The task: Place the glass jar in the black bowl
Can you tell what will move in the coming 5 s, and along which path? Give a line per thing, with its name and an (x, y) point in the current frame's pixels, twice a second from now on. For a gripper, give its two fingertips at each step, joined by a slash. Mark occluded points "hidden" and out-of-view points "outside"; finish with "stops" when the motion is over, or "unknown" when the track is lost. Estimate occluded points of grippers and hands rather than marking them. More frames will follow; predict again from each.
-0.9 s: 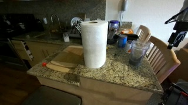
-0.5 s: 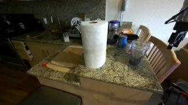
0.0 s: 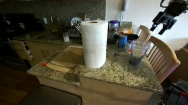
gripper: (160, 35)/(152, 32) (141, 9)/(132, 2) (140, 4)/outside (126, 18)/(118, 13) (125, 17)/(117, 12) (125, 22)/(117, 19) (124, 25)/(116, 22) (121, 28)/(113, 25) (117, 26)/(109, 24) (120, 32)/(112, 30) (118, 32)/(110, 30)

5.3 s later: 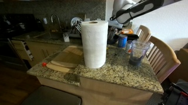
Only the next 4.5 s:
small glass jar: (111, 34) (111, 34) (111, 34) (111, 35) (111, 35) (119, 32) (130, 27) (133, 30) (132, 35) (132, 36)
gripper: (118, 32)/(110, 30) (116, 33)/(109, 31) (117, 36)/(110, 35) (117, 36)/(110, 35) (115, 36)/(111, 35) (117, 26)/(113, 24) (133, 22)/(130, 21) (139, 29)/(137, 27) (136, 31)/(132, 28) (133, 26)/(129, 21)

